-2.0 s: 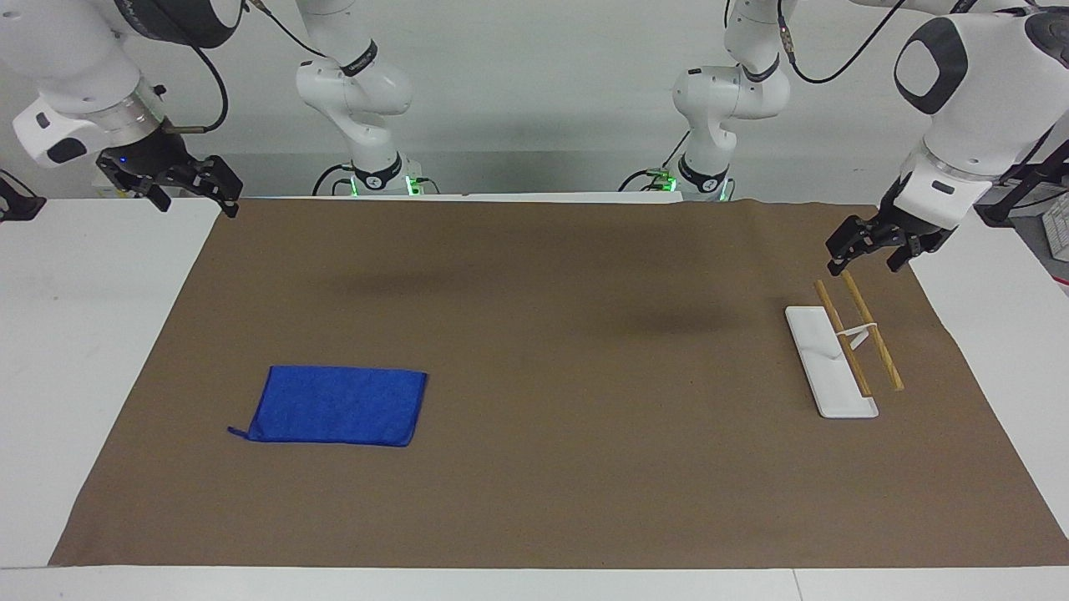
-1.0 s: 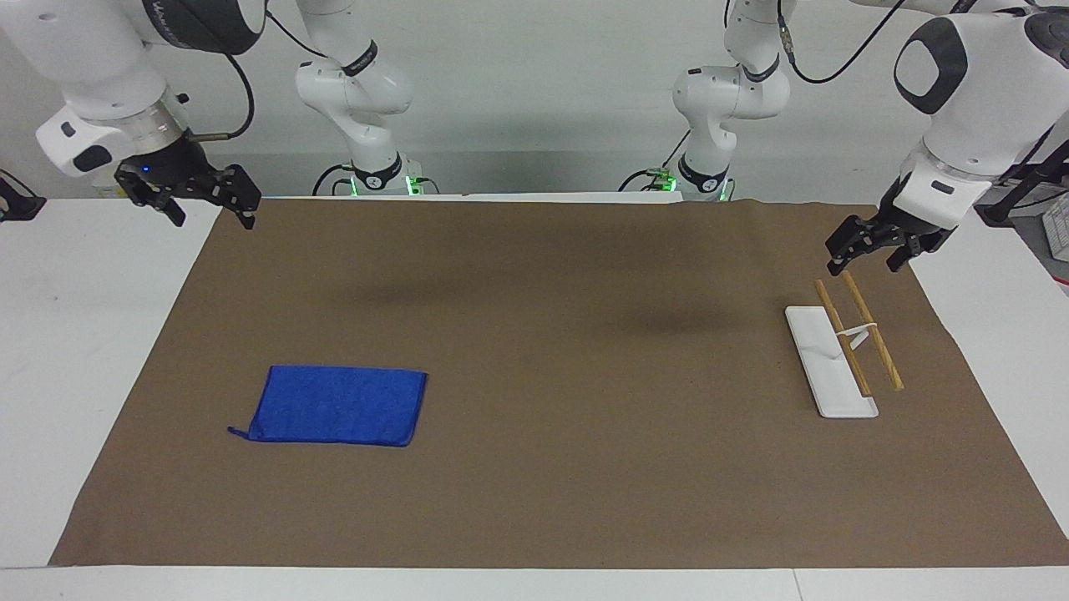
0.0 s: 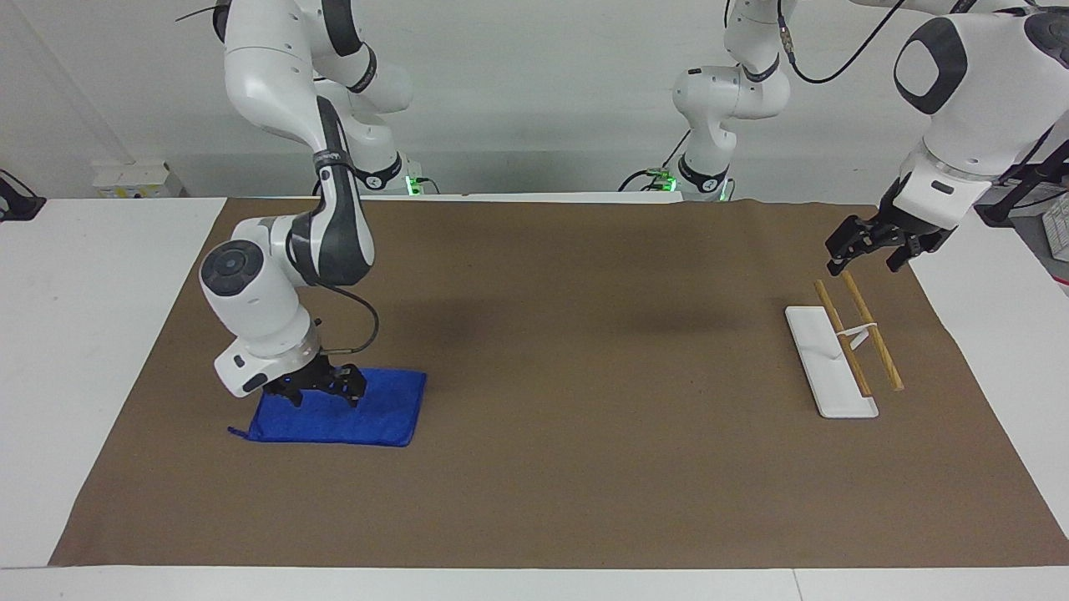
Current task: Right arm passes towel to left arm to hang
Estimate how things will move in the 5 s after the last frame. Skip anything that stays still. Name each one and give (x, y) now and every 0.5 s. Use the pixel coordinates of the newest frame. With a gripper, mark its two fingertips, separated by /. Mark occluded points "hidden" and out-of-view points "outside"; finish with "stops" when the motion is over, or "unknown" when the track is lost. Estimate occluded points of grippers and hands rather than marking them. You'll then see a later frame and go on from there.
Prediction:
blue towel: (337, 406) (337, 406) (339, 408) (343, 404) (362, 382) (426, 354) (506, 337) (571, 322) (596, 310) (618, 304) (618, 305)
robot's left gripper: (835, 271)/(890, 267) (834, 271)/(889, 267) (834, 271)/(889, 267) (834, 271)/(889, 267) (834, 271)/(889, 267) (833, 271)/(888, 267) (816, 277)/(863, 267) (762, 290)/(782, 262) (749, 319)/(745, 281) (687, 337)/(686, 296) (661, 349)/(659, 309)
robot's right gripper: (303, 402)/(354, 403) (312, 415)/(360, 414) (313, 414)/(355, 412) (337, 410)/(344, 410) (348, 383)/(355, 383) (415, 350)/(421, 352) (482, 331)/(485, 335) (552, 319)/(554, 324) (576, 308)/(577, 314) (603, 300)/(605, 306) (602, 302)/(604, 307)

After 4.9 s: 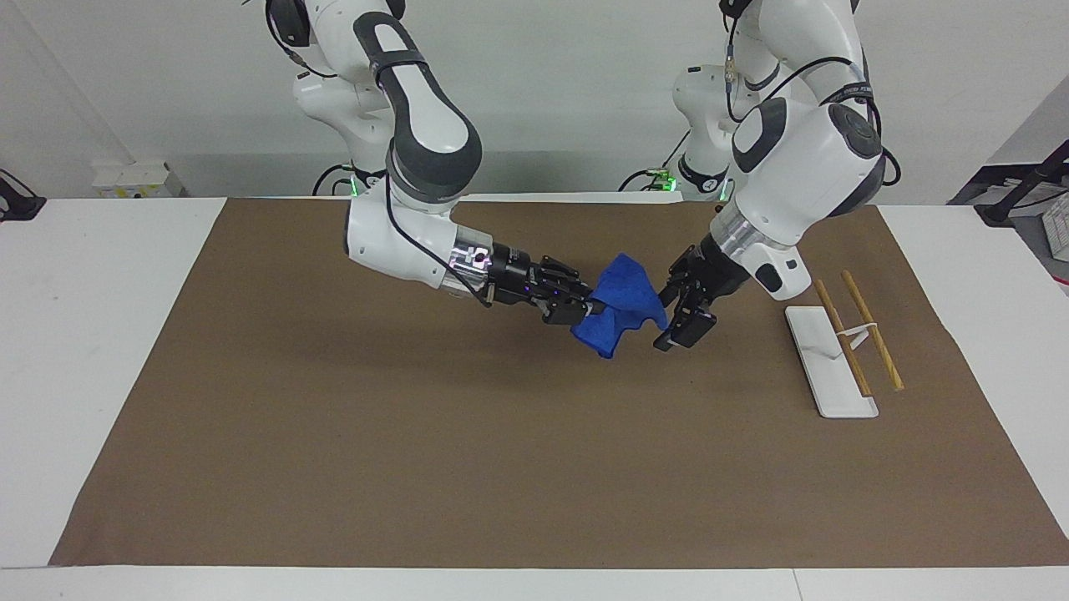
blue towel: (618, 305) (618, 305) (620, 307) (620, 310) (637, 350) (652, 351) (705, 349) (754, 353) (787, 351) (818, 349) (844, 347)
robot's left gripper: (661, 347)/(660, 308) (651, 350)/(648, 312) (636, 340)/(635, 326) (635, 334)/(635, 333) (637, 334)/(637, 333) (656, 340)/(656, 340) (723, 343)/(723, 342) (776, 338)/(776, 337) (818, 334)/(817, 334) (848, 331)/(847, 331) (877, 329)/(876, 328)
robot's right gripper: (602, 302)/(604, 307) (602, 302)/(604, 308) (602, 302)/(604, 308) (599, 297)/(604, 313) (572, 293)/(589, 320) (486, 333)/(528, 344) (337, 327)/(393, 335) (261, 305)/(322, 310) (242, 304)/(305, 308) (211, 278)/(275, 282) (221, 270)/(284, 273)

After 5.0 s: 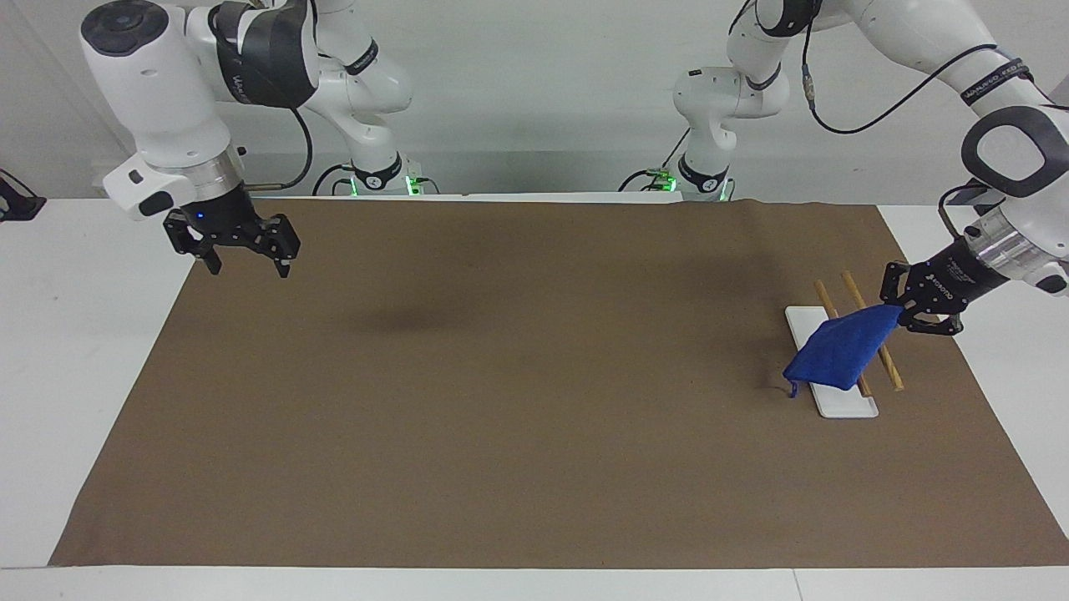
blue towel: (844, 347) (872, 353) (881, 354) (890, 357) (900, 357) (898, 358) (884, 358) (874, 355) (872, 351) (871, 347) (862, 348)
robot's left gripper: (876, 329)/(876, 328) (913, 332)/(912, 332) (933, 336)/(932, 335) (949, 347)/(949, 346) (966, 351)/(966, 350) (967, 352)/(966, 351) (933, 344)/(932, 343) (919, 328)/(919, 327) (910, 316)/(910, 315) (908, 312)/(908, 311) (908, 304)/(907, 301)

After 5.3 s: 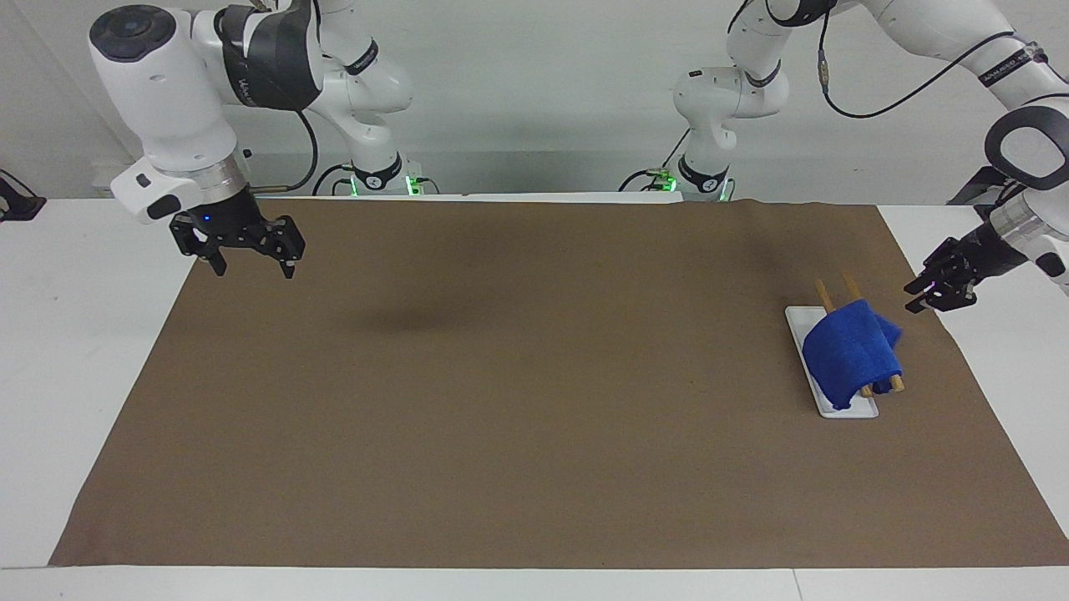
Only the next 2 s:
robot's left gripper: (912, 309)/(910, 292) (920, 317)/(927, 286) (862, 323)/(902, 298) (853, 291)/(910, 280) (849, 289)/(907, 286)

